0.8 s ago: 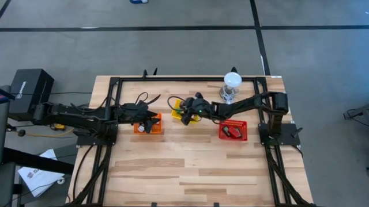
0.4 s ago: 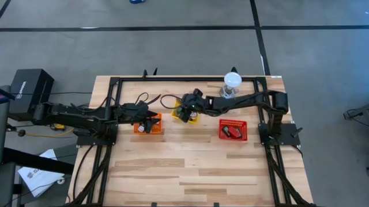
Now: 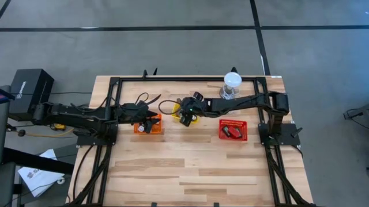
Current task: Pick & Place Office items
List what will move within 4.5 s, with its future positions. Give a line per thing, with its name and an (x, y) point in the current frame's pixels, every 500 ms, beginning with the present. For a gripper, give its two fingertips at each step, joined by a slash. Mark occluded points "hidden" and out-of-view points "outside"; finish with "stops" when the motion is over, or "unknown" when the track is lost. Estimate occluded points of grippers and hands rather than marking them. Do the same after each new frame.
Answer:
robot's left gripper: (158, 115)/(161, 119) (158, 113)/(160, 118) (154, 110)/(154, 112) (149, 105)/(149, 105) (146, 112)/(146, 112) (146, 115)/(146, 115) stops
robot's right gripper: (181, 110)/(183, 105) (195, 113)/(197, 108) (216, 115)/(216, 114) (232, 126)/(232, 125) (239, 125)/(239, 124) (240, 131)/(240, 131) (236, 133)/(236, 133) stops

